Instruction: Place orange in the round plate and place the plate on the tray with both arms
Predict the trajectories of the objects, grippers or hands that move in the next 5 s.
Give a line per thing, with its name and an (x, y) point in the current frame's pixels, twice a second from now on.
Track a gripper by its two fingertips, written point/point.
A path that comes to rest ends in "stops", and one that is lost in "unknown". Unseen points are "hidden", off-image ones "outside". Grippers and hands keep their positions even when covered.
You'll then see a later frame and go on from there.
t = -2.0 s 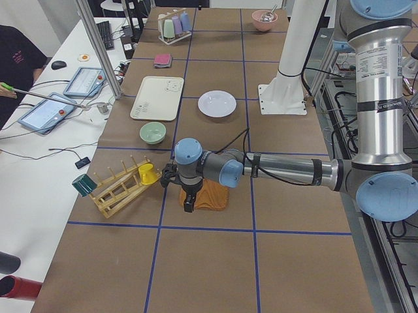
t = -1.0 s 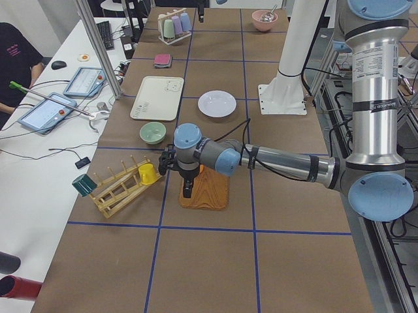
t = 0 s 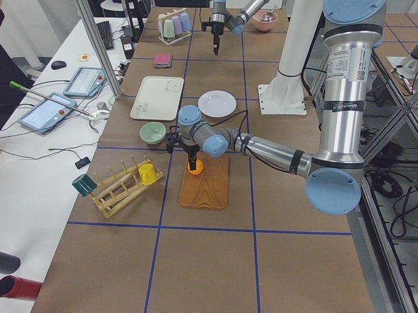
orange: (195, 168) (195, 168) (195, 168) (195, 168) (195, 168) (195, 159) (193, 135) (198, 117) (207, 104) (211, 104) (213, 107)
robot's left gripper: (193, 169)/(193, 153) (192, 166)/(191, 151) (192, 170)/(192, 154) (194, 171)/(194, 156) (194, 174)/(193, 159) (194, 173)/(194, 159) (190, 151)/(189, 139) (199, 119)/(196, 109) (209, 110)/(206, 100) (213, 110)/(209, 100) (213, 111)/(209, 100)
robot's right gripper: (214, 50)/(216, 53) (216, 54)/(218, 57) (218, 58)/(220, 61) (219, 59)/(220, 62) (219, 59)/(220, 63) (219, 61)/(220, 64) (217, 66)/(219, 70) (218, 78)/(219, 82) (218, 84)/(220, 88) (217, 86)/(218, 90) (216, 89)/(218, 92)

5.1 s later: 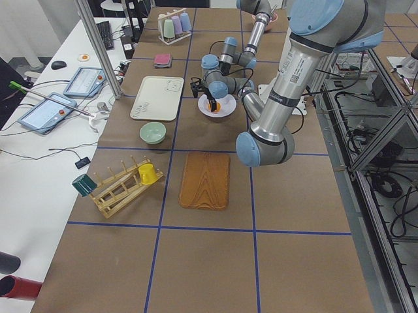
orange: (214, 107) (212, 110) (212, 111) (208, 108) (192, 101) (162, 92) (151, 91) (152, 93) stops
white round plate: (217, 104) (216, 105) (216, 107) (212, 104) (196, 97) (169, 89) (160, 87) (161, 91) (162, 95) stops
robot's left gripper: (213, 111)/(209, 99) (209, 106)/(206, 94) (197, 102)/(195, 88) (190, 104)/(189, 89) (181, 118)/(182, 103) (177, 127)/(180, 112) (177, 128)/(179, 112) (177, 128)/(179, 113) (177, 129)/(179, 113) (176, 129)/(178, 113) (178, 135)/(181, 120)
robot's right gripper: (216, 89)/(218, 92) (216, 90)/(217, 93) (216, 89)/(216, 91) (214, 88)/(214, 88) (201, 81)/(201, 82) (177, 76)/(178, 77) (168, 77)/(169, 77) (169, 80)/(170, 81) (171, 84)/(174, 85) (178, 82)/(184, 78) (181, 61)/(183, 56)

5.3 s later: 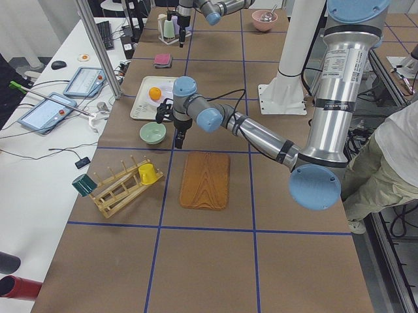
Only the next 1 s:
robot's left gripper: (179, 148)/(184, 132) (175, 168)/(184, 152) (174, 183)/(185, 167)
robot's right gripper: (181, 46)/(180, 40) (186, 21)/(184, 16) (198, 7)/(197, 2)

